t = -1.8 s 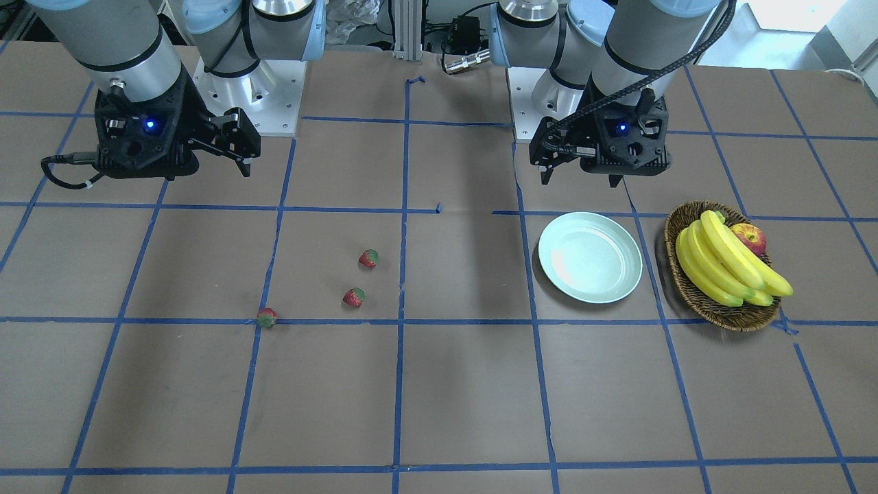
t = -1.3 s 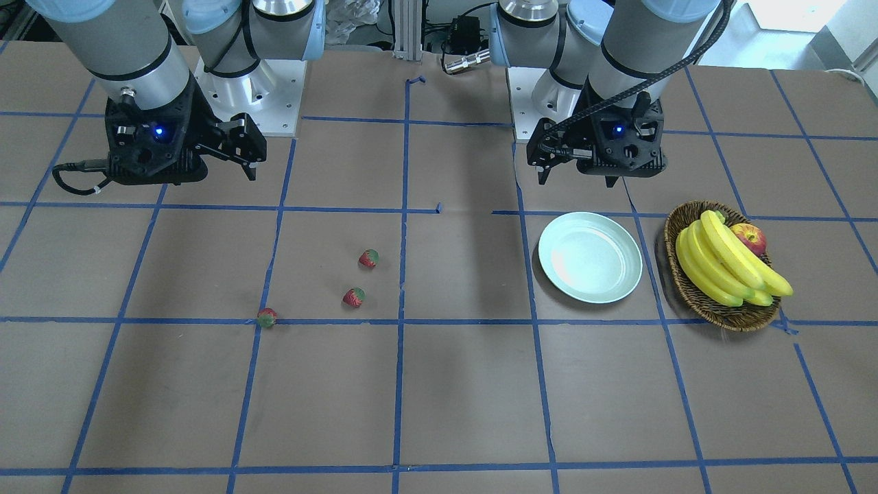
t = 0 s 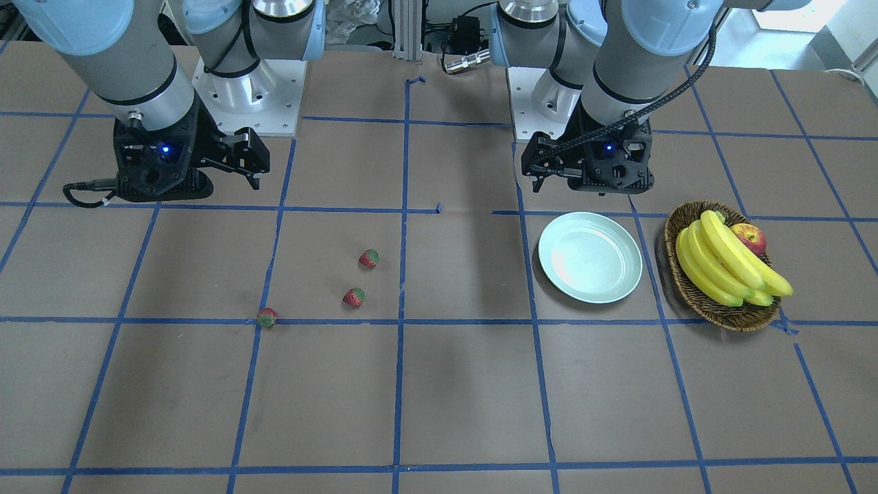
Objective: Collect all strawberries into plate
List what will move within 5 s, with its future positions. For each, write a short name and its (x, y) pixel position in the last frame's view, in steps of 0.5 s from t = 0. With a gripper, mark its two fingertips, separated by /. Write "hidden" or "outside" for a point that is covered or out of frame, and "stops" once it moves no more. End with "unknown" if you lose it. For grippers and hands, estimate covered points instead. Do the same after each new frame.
red strawberry: (268, 317) (268, 317) (268, 317) (268, 317) (268, 317) (268, 317) (268, 317) (268, 317) (268, 317) (291, 309) (315, 300)
robot's right gripper: (255, 185)/(188, 189) (258, 189)/(191, 193) (268, 237)/(205, 243) (281, 274)/(225, 287) (290, 285)/(239, 299) (293, 295)/(244, 308) (293, 301)/(245, 315) (290, 305)/(250, 316) (275, 311)/(260, 315) (256, 314)/(242, 317) (267, 299)/(252, 302)

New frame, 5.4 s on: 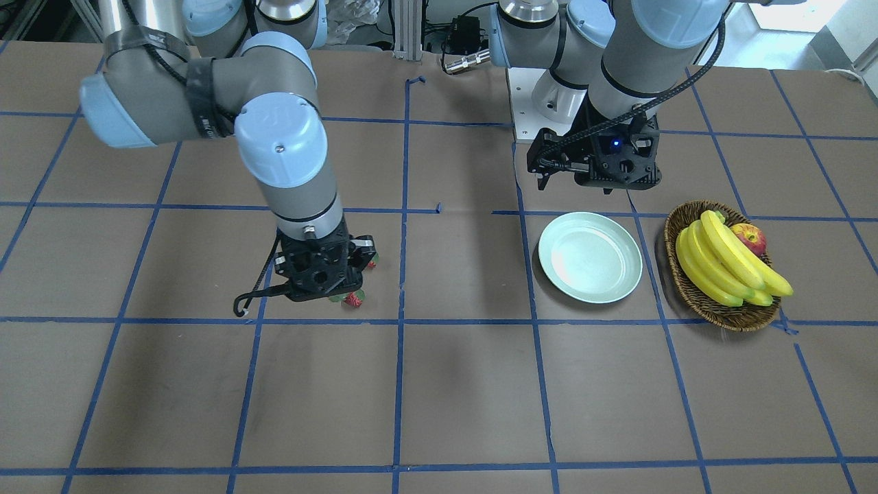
red strawberry: (336, 292) hidden hidden hidden hidden hidden (432, 285) stops
robot's right gripper: (342, 285)/(327, 288) (414, 279)/(401, 282) (430, 282)/(418, 285) (432, 281)/(420, 284) (445, 272)/(410, 282) (433, 274)/(383, 285) (361, 296)/(306, 305) (354, 294)/(303, 301) (370, 286)/(321, 294) (374, 298)/(328, 306) (371, 299)/(332, 306)

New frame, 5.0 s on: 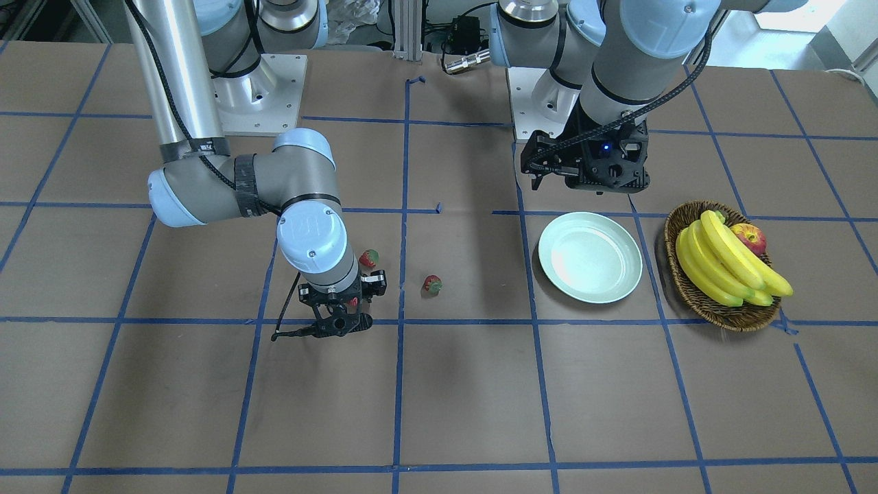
red strawberry: (354, 298) (352, 300) hidden hidden hidden hidden (444, 261) hidden hidden (446, 259) (446, 259)
robot's right gripper: (371, 299)/(332, 306) (361, 301)/(341, 304) (353, 306)/(331, 309) (390, 286)/(368, 290) (441, 259)/(421, 264) (463, 256)/(444, 261) (462, 258)/(441, 263) (468, 256)/(437, 263) (461, 251)/(414, 261) (404, 241)/(355, 255) (383, 239)/(337, 254)

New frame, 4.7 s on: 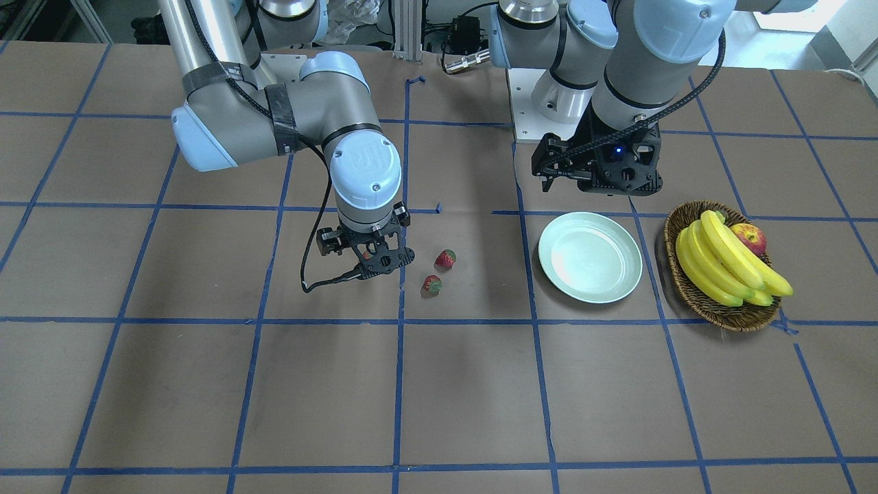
red strawberry: hidden hidden (369, 259) (369, 259) hidden hidden hidden hidden (438, 262) hidden hidden
robot's right gripper: (389, 235)/(342, 251) (383, 243)/(338, 258) (393, 243)/(350, 259) (387, 248)/(353, 261) (371, 255)/(358, 260) (369, 267)/(359, 270) (380, 272)/(372, 276) (407, 259)/(399, 263) (432, 252)/(424, 256) (434, 254)/(427, 258) (441, 251)/(419, 261)

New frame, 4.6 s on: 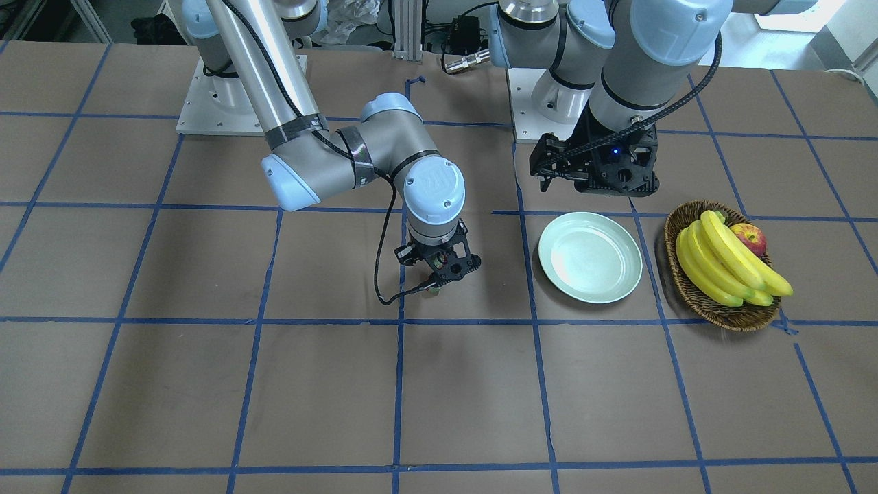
robot's left gripper: (603, 191)/(545, 188) (603, 191)/(545, 188) (603, 191)/(545, 188) (602, 191)/(544, 188) (595, 201)/(537, 198) (574, 220)/(517, 222) (533, 251)/(480, 252) (495, 270)/(446, 269) (469, 285)/(421, 278) (452, 292)/(408, 284) (445, 292)/(406, 284)
robot's right gripper: (434, 254)/(426, 258) (444, 249)/(417, 262) (444, 237)/(403, 255) (405, 224)/(355, 239) (318, 214)/(256, 221) (277, 199)/(208, 204) (270, 198)/(199, 202) (264, 199)/(194, 204) stops

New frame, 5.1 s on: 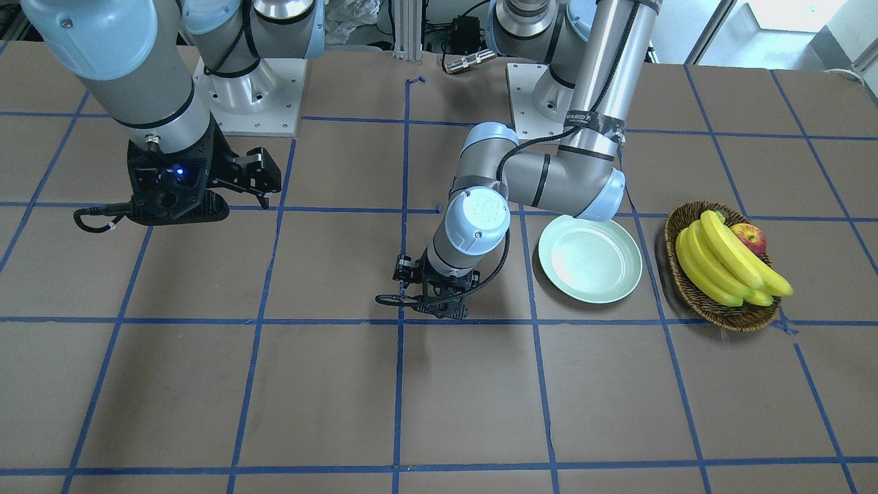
robot's left gripper: (444, 291)/(407, 284) (443, 284)/(412, 277) (435, 281)/(419, 278) (435, 282)/(421, 279) (483, 272)/(467, 271) (585, 270)/(570, 268) (627, 258)/(612, 256) (618, 249)/(602, 247) (633, 255)/(586, 249) (567, 265)/(518, 262) (499, 272)/(454, 268)

